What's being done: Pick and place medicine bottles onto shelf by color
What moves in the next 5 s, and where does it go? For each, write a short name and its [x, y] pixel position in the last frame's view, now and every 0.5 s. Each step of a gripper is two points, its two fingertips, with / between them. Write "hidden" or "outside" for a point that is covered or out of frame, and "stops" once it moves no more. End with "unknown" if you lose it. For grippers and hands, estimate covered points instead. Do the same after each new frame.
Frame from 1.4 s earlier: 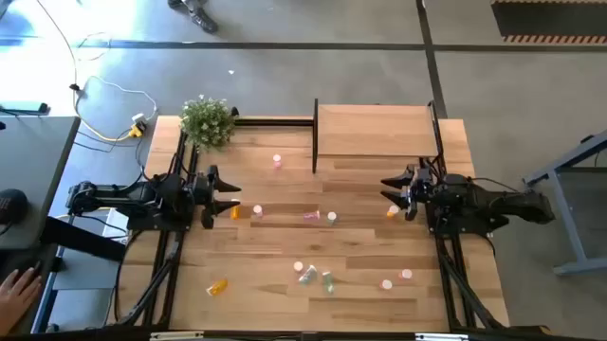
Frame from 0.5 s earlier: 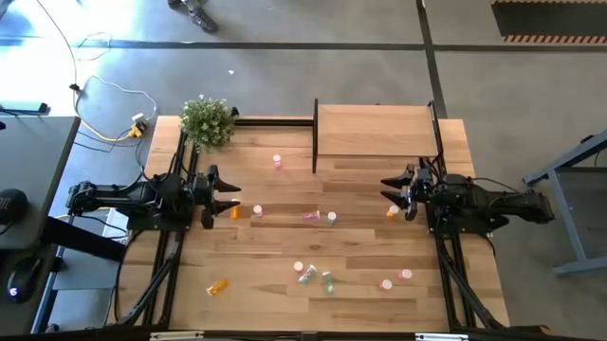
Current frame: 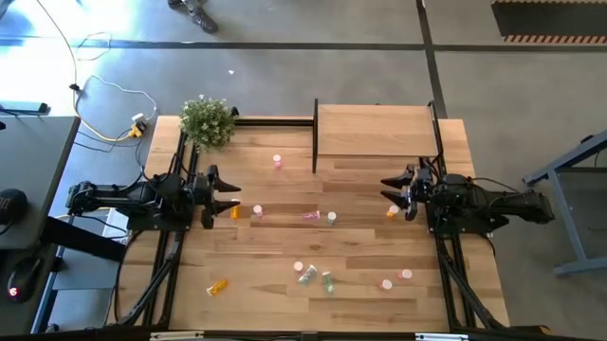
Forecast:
robot's right gripper: [380, 192]/[380, 182] [380, 192]/[380, 182] [380, 192]/[380, 182] [380, 190]/[380, 183] [394, 172]/[393, 168] [409, 169]/[414, 167] [404, 193]/[413, 188] [394, 207]/[403, 202] [392, 209]/[401, 203] [390, 213]/[400, 207] [391, 212]/[396, 209]

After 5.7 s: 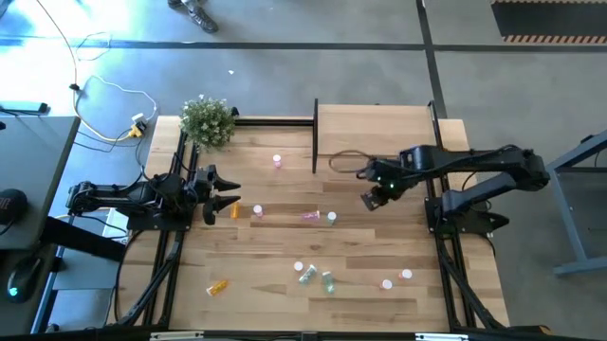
robot's right gripper: [374, 200]/[379, 197] [384, 138]/[390, 136] [417, 105]/[423, 102] [415, 107]/[421, 105] [414, 117]/[421, 115] [413, 117]/[419, 115] [411, 117]/[418, 116] stops

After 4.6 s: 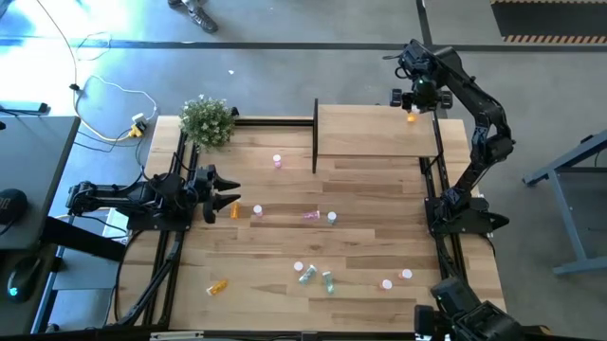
robot's left gripper: [241, 187]/[241, 197] [241, 187]/[241, 197] [239, 178]/[240, 186] [235, 171]/[236, 181] [243, 162]/[246, 175] [262, 154]/[264, 166] [276, 150]/[278, 160] [278, 153]/[280, 163] stops
robot's right gripper: [409, 113]/[419, 114] [411, 112]/[422, 112] [402, 93]/[412, 94] [371, 108]/[382, 106] [363, 122]/[373, 118] [372, 111]/[382, 107] stops

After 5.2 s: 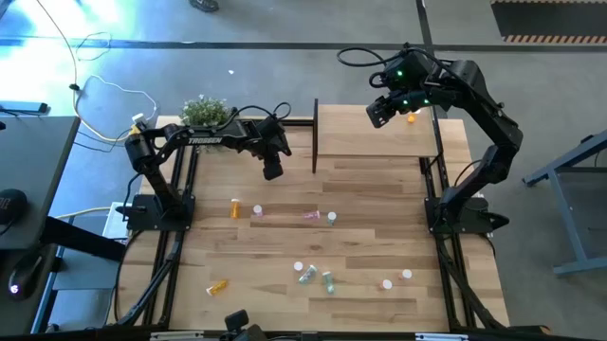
pink medicine bottle: hidden hidden [298, 101] [315, 91] [329, 102] hidden hidden hidden hidden hidden hidden
robot's left gripper: [277, 156]/[278, 162] [272, 149]/[273, 155] [290, 105]/[293, 111] [314, 85]/[317, 92] [328, 101]/[331, 106] [328, 108]/[331, 113] [328, 113]/[331, 118] stops

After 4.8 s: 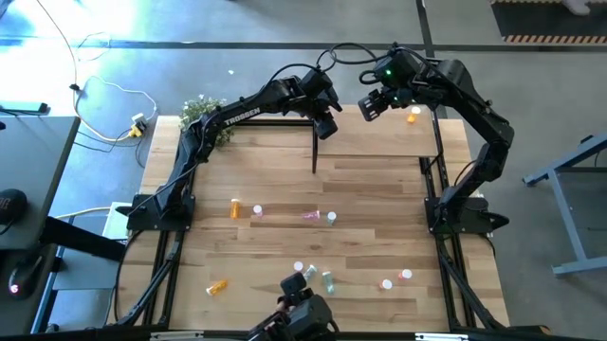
robot's left gripper: [327, 111]/[331, 119] [325, 108]/[331, 118] [329, 104]/[334, 115] [326, 97]/[331, 108] [313, 113]/[316, 124] [311, 144]/[313, 156] [290, 163]/[292, 174] [274, 176]/[275, 188] [263, 188]/[264, 199] stops
robot's right gripper: [371, 100]/[381, 94] [371, 100]/[381, 95] [371, 100]/[381, 95] [371, 100]/[381, 95] [366, 122]/[374, 115] [361, 133]/[369, 124] [366, 159]/[374, 151] [356, 192]/[363, 186] [340, 212]/[347, 207] [328, 214]/[334, 208] [326, 216]/[334, 211]

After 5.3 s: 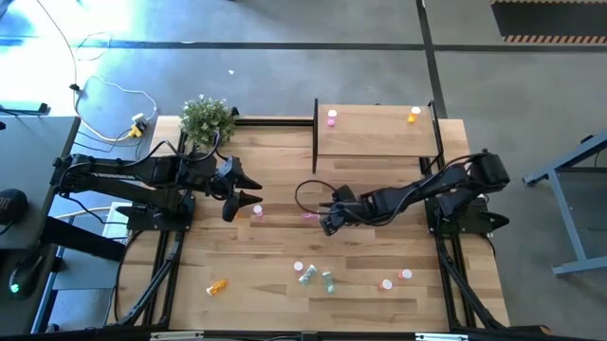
green medicine bottle: hidden hidden hidden [330, 209] [336, 165] [370, 120] [390, 117] hidden hidden hidden hidden
robot's left gripper: [262, 189]/[263, 200] [262, 189]/[263, 200] [262, 189]/[263, 200] [262, 189]/[263, 200] [262, 188]/[263, 199] [262, 166]/[266, 178] [258, 152]/[264, 163] [254, 146]/[261, 157] [252, 141]/[260, 152] stops
robot's right gripper: [327, 217]/[335, 212] [328, 220]/[336, 215] [329, 218]/[334, 216] [326, 212]/[330, 210] [336, 164]/[340, 162] [369, 121]/[374, 119] [392, 125]/[397, 123] [391, 124]/[396, 123] [387, 121]/[392, 119] stops

